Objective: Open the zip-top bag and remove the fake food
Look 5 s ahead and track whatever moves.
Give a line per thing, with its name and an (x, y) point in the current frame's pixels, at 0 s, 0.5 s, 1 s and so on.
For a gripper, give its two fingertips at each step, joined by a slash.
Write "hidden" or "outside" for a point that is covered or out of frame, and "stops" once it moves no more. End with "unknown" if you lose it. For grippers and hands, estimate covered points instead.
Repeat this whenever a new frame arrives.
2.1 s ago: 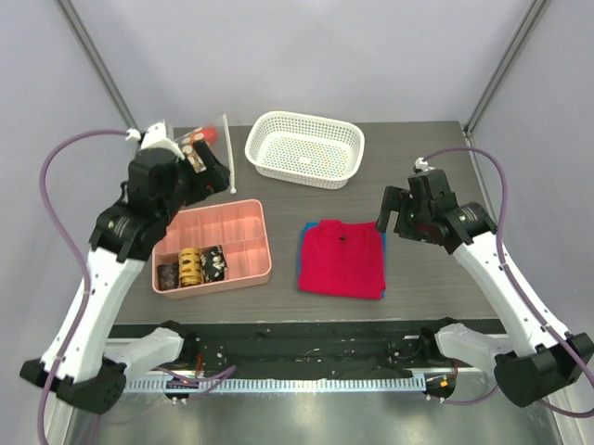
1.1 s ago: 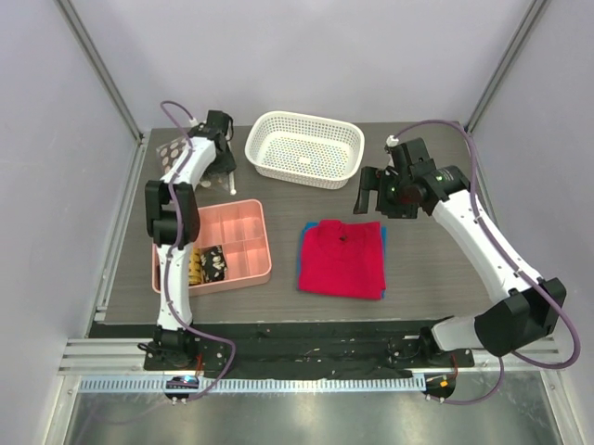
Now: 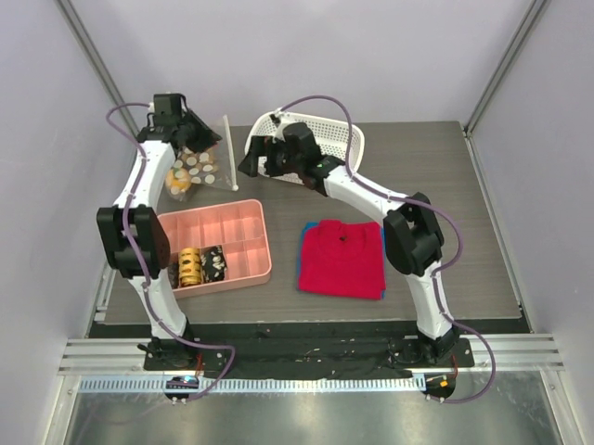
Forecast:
clear polka-dot zip-top bag: (197, 159) (196, 160) (195, 161) (195, 159) (207, 163) stops
fake yellow-brown longan bunch: (198, 161) hidden hidden (200, 164) (213, 171) stops
fake red-orange mango: (204, 136) hidden hidden hidden (211, 141) (211, 141) (211, 141) (210, 141) (215, 143) stops
fake yellow-orange citrus fruit: (178, 181) hidden hidden (198, 187) (209, 193) (214, 192) (212, 194) (211, 194) (208, 195) (203, 196) (203, 196)
robot's left gripper: (217, 141)/(220, 137) (211, 163)/(236, 151) (221, 175)/(221, 175) (213, 143)/(213, 143) (230, 154)/(230, 154) (228, 151)/(228, 151) (219, 151)/(219, 151) (219, 151)/(219, 151) (215, 163)/(217, 145) (220, 164)/(223, 152) (217, 162)/(220, 153)
robot's right gripper: (243, 166)/(267, 164) (259, 170)/(286, 170) (258, 174)/(284, 172) (238, 178)/(258, 170) (230, 181)/(243, 171) (232, 170)/(243, 162) (235, 172)/(249, 159) (226, 164)/(236, 153) (226, 161)/(226, 161) stops

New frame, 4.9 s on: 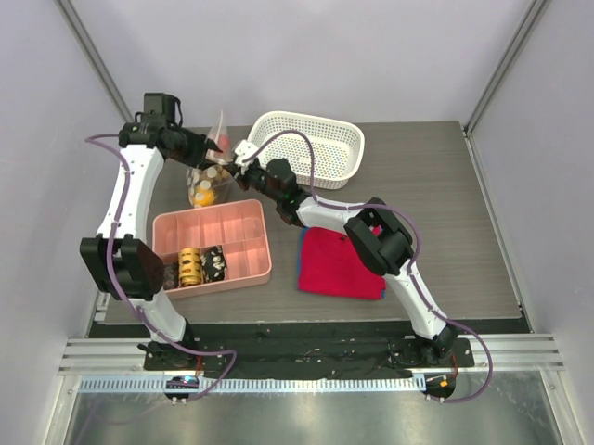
fake red-orange mango: (218, 145) (219, 146) (219, 146) hidden hidden hidden (213, 146) (213, 146) (207, 146) (181, 164) (187, 161)
fake yellow-orange citrus fruit: (203, 196) (203, 196) (204, 195) (206, 192) (208, 192) (210, 192) (212, 192) (212, 192) (217, 195) (231, 194) (233, 195)
robot's left gripper: (217, 161)/(220, 152) (218, 161)/(220, 157) (222, 158)/(222, 157) (221, 140)/(222, 140) (225, 142)/(225, 142) (225, 141)/(225, 141) (224, 138)/(224, 138) (222, 139)/(223, 138) (197, 138)/(197, 138) (147, 142)/(147, 142) (150, 160)/(158, 136)
robot's right gripper: (224, 165)/(224, 165) (224, 164)/(224, 164) (223, 164)/(223, 164) (218, 160)/(223, 154) (216, 156)/(223, 148) (216, 153)/(228, 142) (222, 144)/(222, 144) (223, 146)/(223, 146) (226, 151)/(226, 151) (233, 154)/(233, 154) (234, 157)/(234, 157)

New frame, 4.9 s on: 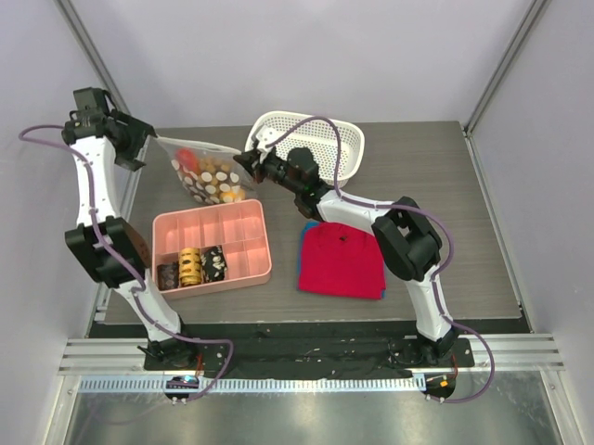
fake red-orange mango: (187, 159) (188, 167) (192, 166) (192, 165) (192, 166) (192, 168) (191, 167) (191, 164) (193, 166) (188, 150) (204, 143)
fake yellow-orange citrus fruit: (233, 195) (231, 195) (231, 195) (231, 195) (231, 195) (231, 195) (231, 195) (231, 195) (231, 195) (220, 194) (197, 194)
robot's left gripper: (146, 160)/(155, 136) (197, 150)/(202, 132) (191, 163)/(193, 147) (194, 165)/(196, 153) (192, 166)/(194, 152) (196, 159)/(198, 149) (193, 162)/(196, 145) (187, 159)/(189, 148) (191, 164)/(193, 156) (186, 139)/(186, 139) (198, 135)/(198, 135)
robot's right gripper: (235, 156)/(235, 156) (228, 160)/(228, 160) (228, 159)/(228, 159) (228, 159)/(228, 159) (228, 160)/(228, 160) (227, 162)/(227, 162) (227, 161)/(227, 161) (227, 161)/(227, 161) (225, 162)/(225, 162) (225, 165)/(234, 157) (220, 131)/(235, 125)

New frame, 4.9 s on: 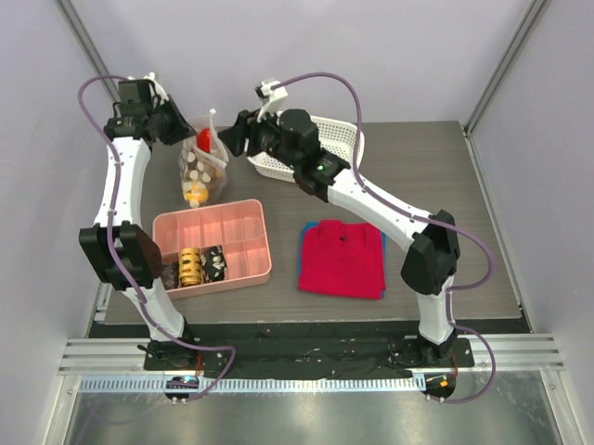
clear polka-dot zip-top bag: (202, 161) (215, 167) (223, 169) (227, 170) (225, 168) (225, 169) (222, 166) (213, 164) (213, 155) (214, 154) (215, 161)
fake yellow-brown longan bunch: (207, 167) (219, 173) (227, 176) (231, 176) (228, 169) (223, 153) (230, 126) (287, 101) (308, 133) (305, 148) (304, 147)
fake red-orange mango: (202, 142) (220, 156) (232, 157) hidden hidden (235, 159) (230, 156) (220, 159) (217, 150) (216, 146) (218, 153)
fake yellow-orange citrus fruit: (196, 194) (203, 197) (211, 197) (215, 197) (216, 197) (217, 197) (212, 196) (201, 195) (201, 183) (202, 182) (201, 188)
robot's left gripper: (196, 131)/(196, 131) (212, 141)/(212, 141) (224, 141)/(224, 141) (230, 142)/(230, 142) (228, 141)/(228, 141) (210, 147)/(210, 147) (209, 143)/(209, 143) (199, 132)/(199, 132) (202, 115)/(202, 115) (204, 113)/(204, 113) (213, 130)/(213, 130)
robot's right gripper: (221, 133)/(237, 127) (228, 155)/(228, 155) (228, 171)/(231, 171) (225, 174)/(235, 170) (232, 172)/(232, 171) (216, 138)/(217, 137) (221, 102)/(222, 101) (307, 76)/(308, 76) (297, 117)/(311, 116) (283, 121)/(304, 117) (214, 156)/(227, 153)

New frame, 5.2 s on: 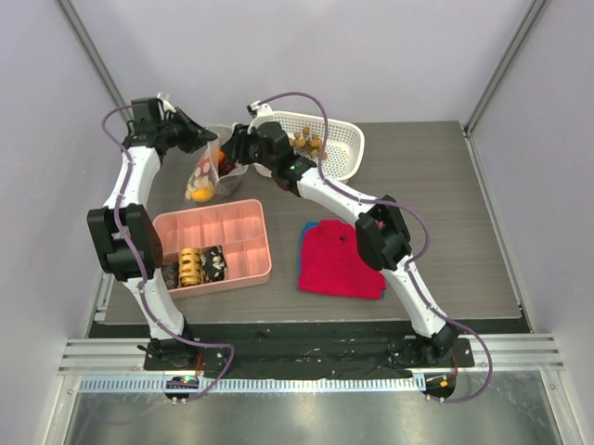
clear polka-dot zip-top bag: (215, 164) (218, 167) (220, 170) (223, 173) (221, 173) (216, 170) (206, 169) (210, 168) (209, 168) stops
fake red-orange mango: (220, 158) (222, 158) hidden hidden hidden (215, 154) (214, 157) (244, 145) (290, 142) (274, 156) (273, 157)
fake yellow-orange citrus fruit: (200, 191) (207, 195) (209, 194) (215, 197) (214, 198) (211, 197) (195, 198) (200, 198) (196, 197) (191, 191) (190, 182)
fake dark purple grapes: (226, 168) (229, 176) hidden hidden hidden hidden (216, 179) (217, 168) (217, 168) (217, 176) (222, 188)
robot's left gripper: (215, 135)/(215, 135) (217, 134)/(217, 134) (225, 135)/(225, 135) (229, 144)/(229, 144) (232, 147)/(232, 147) (196, 140)/(196, 140) (188, 132)/(188, 132) (192, 135)/(192, 135) (196, 128)/(196, 128) (199, 126)/(199, 126) (202, 126)/(202, 126)
robot's right gripper: (221, 149)/(231, 147) (221, 164)/(229, 164) (217, 163)/(229, 166) (215, 164)/(229, 171) (217, 167)/(221, 169) (215, 164)/(223, 165) (213, 174)/(221, 170) (245, 129)/(254, 127) (284, 135)/(310, 134) (233, 158)/(249, 152) (211, 163)/(215, 161)

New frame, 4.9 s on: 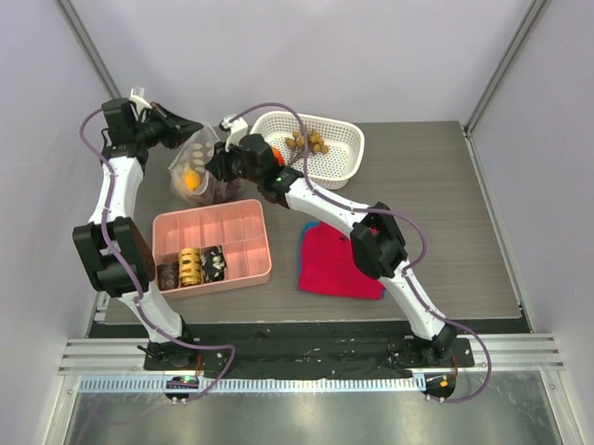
clear polka-dot zip-top bag: (204, 169) (206, 172) (206, 173) (206, 173) (205, 170) (207, 173) (210, 176) stops
fake yellow-orange citrus fruit: (189, 181) (191, 188) (192, 190) (192, 191) (189, 194) (192, 199) (196, 194) (196, 192) stops
robot's left gripper: (201, 124)/(201, 124) (202, 125)/(202, 125) (195, 139)/(201, 131) (167, 156)/(187, 149) (188, 164)/(188, 164) (197, 173)/(197, 173) (212, 165)/(212, 165) (214, 163)/(214, 163) (221, 165)/(221, 165) (224, 164)/(224, 164) (227, 163)/(227, 163)
robot's right gripper: (208, 165)/(213, 163) (212, 171)/(221, 166) (207, 166)/(218, 160) (208, 172)/(219, 166) (198, 163)/(207, 157) (197, 164)/(203, 162) (210, 180)/(217, 178) (217, 182)/(231, 175) (220, 187)/(233, 180) (222, 186)/(232, 182) (228, 186)/(228, 186)

